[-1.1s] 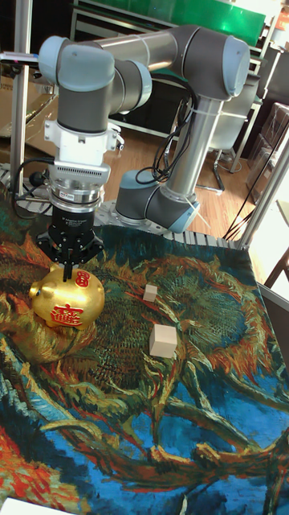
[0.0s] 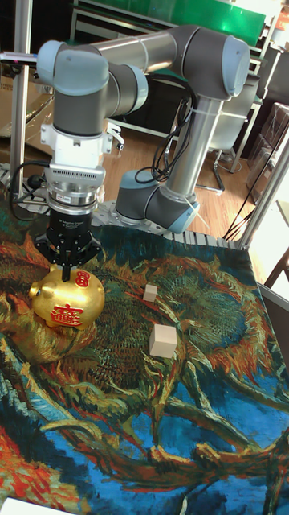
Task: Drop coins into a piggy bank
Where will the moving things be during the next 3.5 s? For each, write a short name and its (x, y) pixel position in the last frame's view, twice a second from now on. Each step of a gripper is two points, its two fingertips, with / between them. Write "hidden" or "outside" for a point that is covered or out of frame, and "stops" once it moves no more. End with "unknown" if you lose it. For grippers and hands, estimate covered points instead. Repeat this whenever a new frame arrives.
black two-finger gripper: (64, 279)/(68, 279) (61, 279)/(74, 279) (58, 278)/(81, 279) (66, 276)/(81, 277) (78, 279)/(83, 280) (85, 289)/(89, 290) (89, 309)/(93, 310) (94, 329)/(98, 330)

